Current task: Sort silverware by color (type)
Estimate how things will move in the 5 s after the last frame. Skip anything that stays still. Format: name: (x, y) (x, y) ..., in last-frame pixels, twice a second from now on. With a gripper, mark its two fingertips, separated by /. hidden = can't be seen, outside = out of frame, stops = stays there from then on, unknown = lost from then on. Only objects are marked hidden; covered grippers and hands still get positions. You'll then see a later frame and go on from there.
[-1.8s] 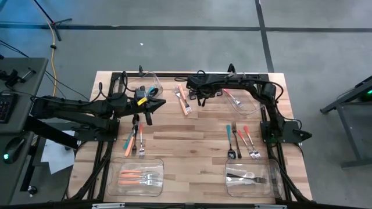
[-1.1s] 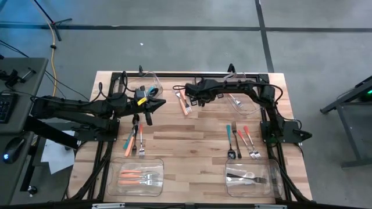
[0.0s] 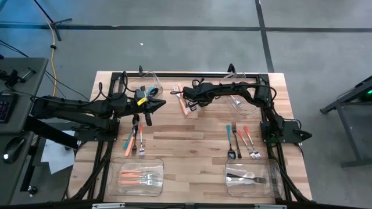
black fork: (206, 95) (205, 106) (204, 115) stops
robot's right gripper: (204, 103)/(204, 103) (204, 115)/(204, 115) (202, 116)/(202, 116) (212, 108)/(212, 108) (203, 117)/(203, 117) (201, 115)/(205, 115) (200, 113)/(205, 113) (205, 103)/(209, 102) (205, 103)/(208, 102) (206, 102)/(210, 101) (200, 106)/(204, 105)

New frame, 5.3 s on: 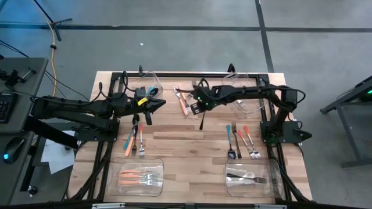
black fork: (203, 117) (203, 117) (203, 117) (208, 117) (212, 119) (212, 120) (197, 110) (192, 108) stops
robot's left gripper: (166, 101)/(166, 101) (166, 101)/(166, 101) (166, 101)/(166, 101) (166, 102)/(166, 102) (166, 102)/(166, 102) (166, 101)/(166, 101) (166, 101)/(166, 101) (166, 101)/(166, 101) (171, 105)/(171, 105) (181, 106)/(181, 106) (182, 108)/(182, 108)
robot's right gripper: (200, 108)/(204, 106) (205, 111)/(209, 111) (203, 115)/(207, 115) (208, 116)/(209, 116) (212, 116)/(212, 116) (213, 118)/(213, 118) (194, 107)/(194, 107) (191, 106)/(191, 106) (191, 106)/(191, 106) (191, 106)/(191, 106) (191, 109)/(191, 109)

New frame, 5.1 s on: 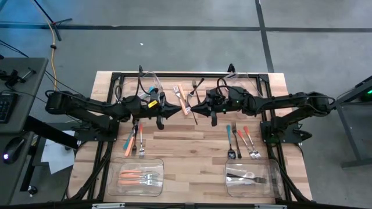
black fork: (191, 109) (198, 113) (204, 118) (225, 150) (251, 178) (250, 177) (250, 176) stops
robot's left gripper: (182, 108)/(182, 108) (182, 108)/(182, 108) (173, 103)/(173, 103) stops
robot's right gripper: (191, 109)/(191, 109) (191, 109)/(191, 109) (204, 118)/(204, 118) (226, 159)/(226, 159) (253, 178)/(253, 178) (251, 179)/(251, 179) (248, 175)/(248, 175) (248, 174)/(248, 174) (247, 174)/(247, 174) (246, 176)/(248, 171) (249, 181)/(250, 176)

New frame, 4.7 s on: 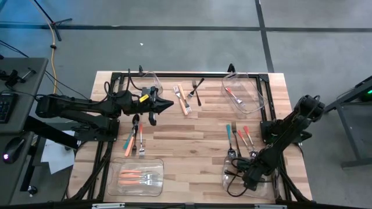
robot's right gripper: (248, 178)/(249, 173) (243, 174)/(243, 169) (207, 135)/(208, 130) (194, 106)/(195, 101) (194, 107)/(195, 102) (195, 108)/(195, 103) (195, 107)/(195, 105) (195, 106)/(195, 106) (195, 110)/(195, 110) stops

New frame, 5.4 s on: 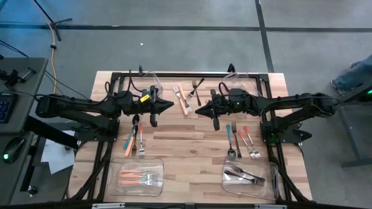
coral-handled fork: (141, 140) (141, 140) (141, 140) (141, 140) (141, 140) (141, 140) (141, 140) (141, 140) (147, 140) (166, 130) (182, 114)
robot's left gripper: (174, 103)/(174, 104) (174, 104)/(174, 104) (173, 99)/(173, 100) (168, 105)/(169, 111) (147, 126)/(151, 131) (137, 137)/(143, 139) (137, 140)/(143, 142) (141, 142)/(142, 142) (142, 142)/(142, 142) (169, 132)/(169, 132) (188, 110)/(188, 110)

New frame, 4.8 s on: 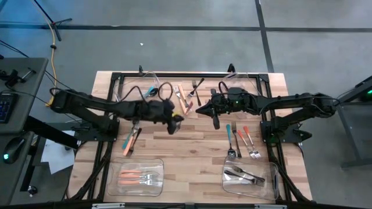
coral-handled fork: (184, 117) (179, 109) (178, 105) (180, 107) (183, 108) (184, 109) (185, 109) (185, 109) (185, 109) (186, 109) (195, 108)
robot's left gripper: (183, 119)/(183, 119) (186, 102)/(186, 102) (179, 105)/(179, 105) (179, 106)/(179, 106) (182, 109)/(182, 109) (184, 109)/(184, 109) (187, 109)/(187, 109) (187, 109)/(187, 109) (187, 109)/(187, 109) (186, 108)/(187, 112) (175, 108)/(176, 112)
robot's right gripper: (196, 111)/(196, 111) (195, 111)/(195, 111) (195, 111)/(195, 111) (195, 110)/(195, 110) (189, 107)/(189, 106) (184, 107)/(184, 101) (182, 107)/(183, 102) (182, 105)/(182, 104) (182, 105)/(182, 105) (183, 106)/(183, 106) (193, 105)/(193, 105)

